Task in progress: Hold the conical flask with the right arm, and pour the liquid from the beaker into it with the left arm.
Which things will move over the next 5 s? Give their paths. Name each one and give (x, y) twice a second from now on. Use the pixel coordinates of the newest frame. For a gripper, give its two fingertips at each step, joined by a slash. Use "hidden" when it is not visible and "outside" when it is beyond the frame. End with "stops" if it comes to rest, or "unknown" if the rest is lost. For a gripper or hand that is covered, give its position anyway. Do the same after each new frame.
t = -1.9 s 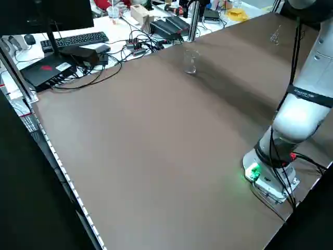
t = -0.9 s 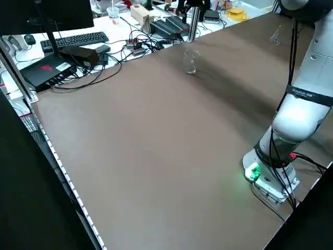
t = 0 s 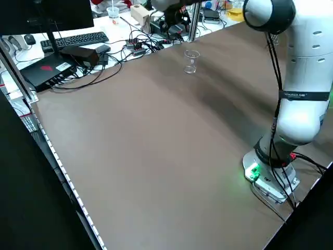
left gripper: (168, 35)/(187, 32) (168, 40)/(188, 40) (169, 45)/(188, 48) (170, 50)/(189, 55) (173, 51)/(191, 57) (175, 53)/(193, 59) (177, 54)/(195, 61) (179, 55)/(197, 62) (180, 55)/(198, 63) (182, 56)/(199, 64) (183, 57)/(199, 64)
right gripper: outside outside outside outside outside outside (279, 25)/(290, 30) (278, 28)/(288, 32) (278, 28)/(286, 32) (278, 29)/(284, 32) (277, 29)/(282, 32)

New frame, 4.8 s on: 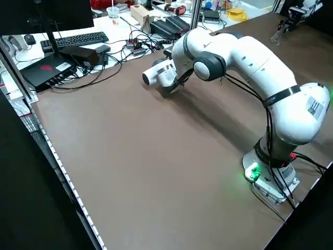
clear conical flask: (277, 36) (274, 36) (271, 36) (267, 36) (252, 37) hidden hidden hidden (231, 53) (228, 55) (226, 56)
left gripper: (183, 56)/(199, 64) (184, 57)/(199, 64) (184, 58)/(198, 64) (185, 58)/(197, 64) (186, 56)/(198, 61) (189, 46)/(200, 52) (192, 38)/(203, 44) (196, 36)/(207, 42) (199, 34)/(211, 41) (202, 34)/(212, 40) (204, 34)/(213, 40)
right gripper: (278, 30)/(283, 32) (275, 29)/(280, 31) (272, 28)/(277, 30) (269, 27)/(273, 29) (255, 27)/(260, 29) (245, 29)/(250, 32) (238, 32)/(241, 36) (234, 37)/(237, 40) (230, 41)/(232, 44) (227, 42)/(229, 46) (224, 44)/(227, 47)

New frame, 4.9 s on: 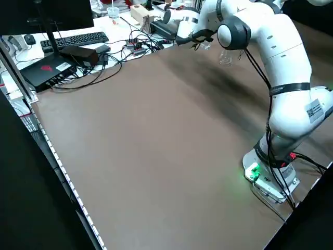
clear glass beaker: (208, 39) (210, 38) (212, 37) (214, 37) (214, 37) (215, 37) (215, 37) stops
left gripper: (203, 34)/(213, 40) (207, 33)/(215, 39) (210, 31)/(216, 39) (212, 31)/(218, 39) (213, 31)/(218, 39) (213, 31)/(219, 40) (214, 30)/(219, 40) (214, 30)/(219, 40) stops

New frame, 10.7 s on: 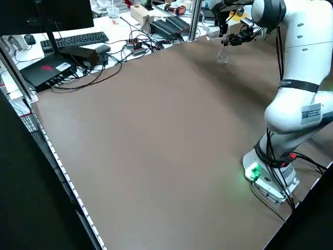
clear conical flask: (223, 53) (223, 53) (223, 53) (224, 48) (225, 43) hidden hidden hidden hidden hidden hidden
left gripper: (221, 27)/(221, 37) (221, 24)/(224, 33) (222, 20)/(226, 29) (218, 23)/(226, 31) (215, 25)/(225, 32) (209, 33)/(219, 40) (202, 43)/(213, 49) (196, 51)/(207, 57) (193, 55)/(206, 61) (190, 58)/(204, 64) (183, 55)/(200, 61)
right gripper: (221, 42)/(224, 45) (221, 42)/(224, 45) (221, 42)/(224, 45) (223, 37)/(226, 41) (225, 32)/(228, 36) (227, 31)/(231, 34) (230, 30)/(234, 33) (233, 29)/(237, 32) (238, 28)/(241, 31) (242, 27)/(246, 31) (253, 26)/(257, 29)

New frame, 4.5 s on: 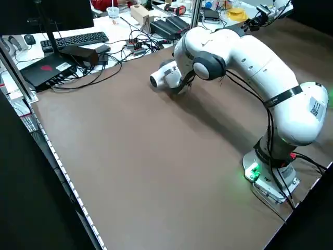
left gripper: (191, 58)/(204, 65) (184, 55)/(200, 62) (175, 50)/(193, 53) (166, 44)/(184, 44) (163, 39)/(183, 38) (164, 34)/(185, 32) (171, 29)/(190, 26) (177, 23)/(194, 21) (179, 21)/(196, 18) (179, 19)/(196, 16) (182, 11)/(199, 8)
right gripper: (241, 28)/(245, 31) (252, 26)/(256, 29) (261, 25)/(266, 28) (269, 24)/(275, 27) outside outside outside outside outside outside outside

